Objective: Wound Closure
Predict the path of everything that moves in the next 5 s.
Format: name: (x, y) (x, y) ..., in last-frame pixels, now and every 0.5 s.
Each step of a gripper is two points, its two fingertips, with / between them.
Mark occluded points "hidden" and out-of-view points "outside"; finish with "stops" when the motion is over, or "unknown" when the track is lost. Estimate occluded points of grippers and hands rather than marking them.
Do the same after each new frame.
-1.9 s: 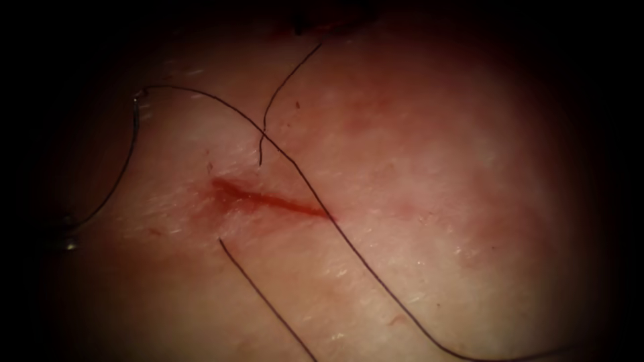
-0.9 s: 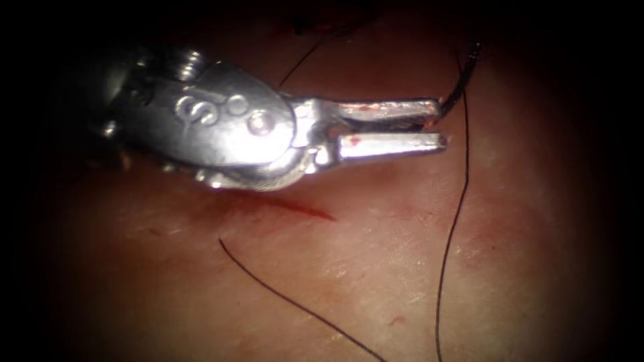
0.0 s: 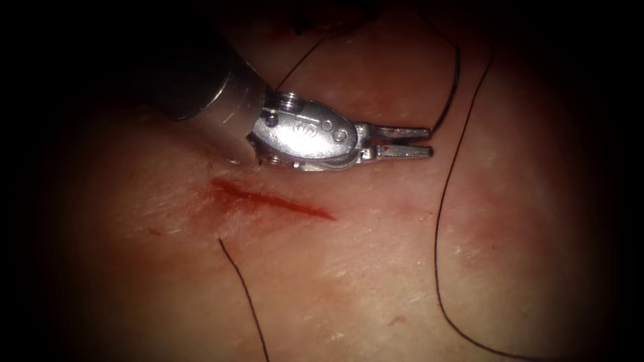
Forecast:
curved suture needle: (449, 103) (432, 121) stops
black suture thread: (367, 214) (367, 214) (367, 214) (367, 214) (367, 214) (367, 214) (367, 214) (367, 214) (367, 214) (352, 212) (339, 208)
left gripper: (429, 133)/(432, 152) (390, 83)/(399, 189) (307, 67)/(309, 203) (187, 227)/(189, 337) (169, 286)/(197, 361) (212, 288)/(246, 361) (264, 283)/(298, 361) (310, 290)/(339, 361) (330, 345)/(336, 361) (273, 257)/(276, 274) (248, 193)/(251, 209)
right gripper: outside outside (506, 212)/(563, 136) (481, 211)/(537, 133) (475, 225)/(531, 146) (474, 232)/(529, 153) (472, 237)/(528, 157) (469, 240)/(525, 161) (461, 240)/(517, 161) (408, 216)/(459, 136) (254, 221)/(290, 158)

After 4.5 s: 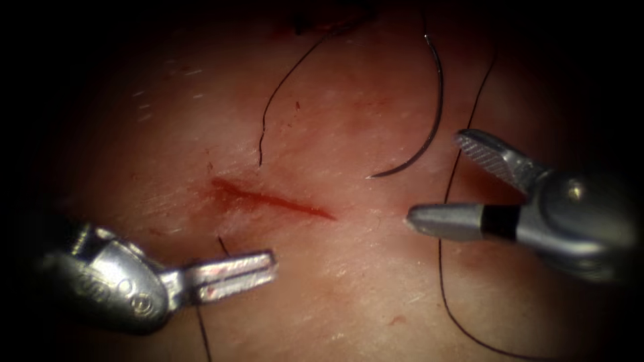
black suture thread: (352, 212) (339, 208) (331, 204) (336, 201) (341, 200) (338, 201) (335, 201) (331, 201) (324, 202) stops
left gripper: (273, 257)/(276, 274) (248, 193)/(251, 209) (240, 142)/(242, 157) (259, 123)/(260, 137) (267, 124)/(267, 136) (251, 129)/(252, 141) (236, 135)/(236, 147) (220, 140)/(220, 152) (203, 145)/(203, 158) (215, 148)/(215, 160) (223, 159)/(222, 171)
right gripper: (408, 216)/(459, 136) (254, 221)/(290, 158) (159, 234)/(184, 182) (159, 256)/(176, 203) (168, 260)/(181, 205) (174, 243)/(191, 189) (180, 226)/(201, 173) (180, 216)/(204, 163) (173, 216)/(195, 161) (146, 235)/(157, 203) (129, 236)/(133, 221)

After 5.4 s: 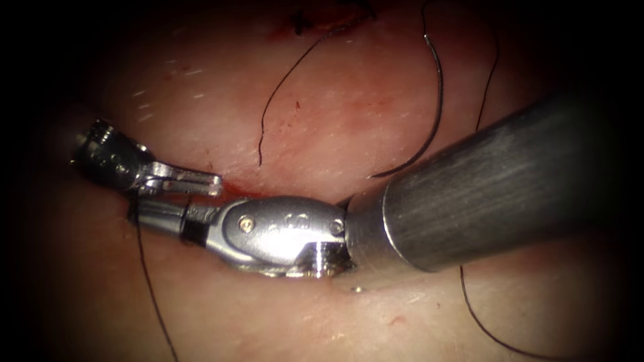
black suture thread: (324, 207) (324, 207) (323, 207) (317, 204) (310, 206) (311, 212) (312, 217) (307, 216) (307, 214) (310, 210) (322, 202)
left gripper: (221, 180)/(220, 191) (222, 179)/(221, 191) (222, 178)/(221, 190) (198, 205)/(197, 218) (212, 230)/(212, 243) (186, 251)/(182, 292) (160, 273)/(152, 340) (153, 268)/(153, 291) (166, 280)/(167, 294) (205, 238)/(207, 256) (279, 140)/(282, 159)
right gripper: (129, 213)/(133, 202) (139, 199)/(143, 189) (149, 185)/(154, 176) (194, 153)/(202, 141) (165, 148)/(180, 132) (171, 165)/(200, 128) (176, 182)/(219, 125) (176, 185)/(219, 127) (174, 179)/(217, 123) (165, 190)/(201, 135) (144, 231)/(169, 177)

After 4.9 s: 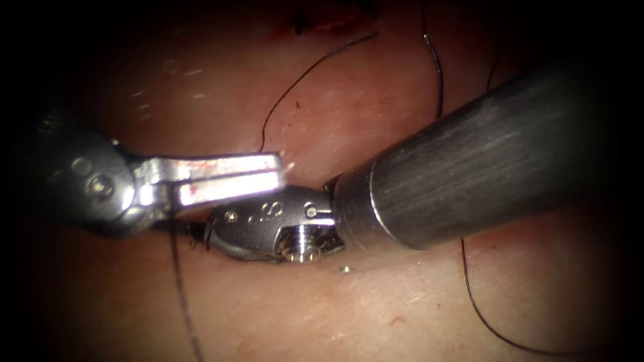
black suture thread: (323, 205) (318, 191) (316, 190) (314, 189) (310, 188) (311, 186) (311, 188) (309, 193) (309, 203) (313, 190) (310, 183)
left gripper: (280, 161)/(283, 180) (277, 57)/(279, 74) (276, 58)/(277, 72) (271, 61)/(271, 73) (254, 75)/(255, 87) (240, 92)/(240, 104) (228, 116)/(229, 129) (214, 177)/(214, 190) (201, 231)/(201, 244) (218, 186)/(218, 199) (220, 162)/(221, 176)
right gripper: (147, 223)/(173, 171) (134, 264)/(151, 201) (128, 271)/(143, 204) (125, 267)/(142, 197) (138, 221)/(168, 154) (151, 189)/(189, 124) (187, 165)/(230, 104) (213, 145)/(265, 92) (230, 151)/(289, 108) (247, 102)/(309, 74) (230, 75)/(294, 52)

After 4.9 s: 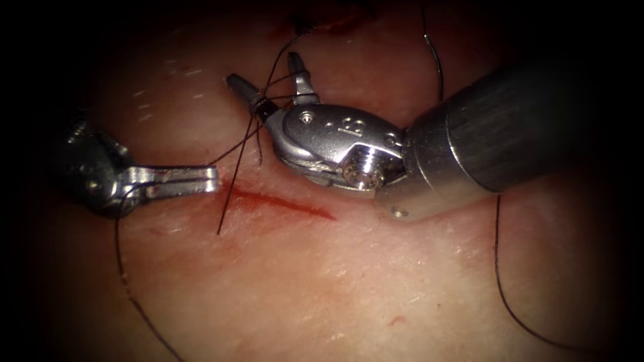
black suture thread: (309, 185) (313, 177) (306, 183) (294, 199) (281, 215) (281, 218) (289, 213) (298, 208) (287, 207) (266, 212) (257, 213)
left gripper: (216, 172)/(217, 186) (236, 122)/(237, 134) (237, 101)/(237, 113) (224, 101)/(225, 113) (211, 101)/(212, 112) outside outside outside outside (146, 68)/(127, 157) (159, 82)/(140, 162)
right gripper: (228, 77)/(293, 54) (236, 67)/(299, 45) (227, 93)/(280, 74) (209, 142)/(244, 129) (191, 191)/(208, 183) (181, 228)/(192, 223) (178, 257)/(189, 252) (175, 287)/(186, 282) (174, 302)/(185, 297) stops

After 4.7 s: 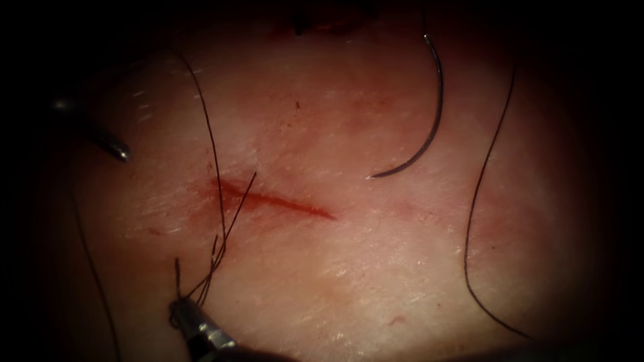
left gripper: (146, 68)/(127, 157) (167, 91)/(148, 166) (188, 113)/(170, 175) (201, 132)/(186, 179) (201, 146)/(191, 175) (200, 160)/(197, 170) (203, 102)/(199, 112) (194, 107)/(184, 133) (206, 127)/(185, 180) (216, 135)/(192, 193) (212, 125)/(201, 152)

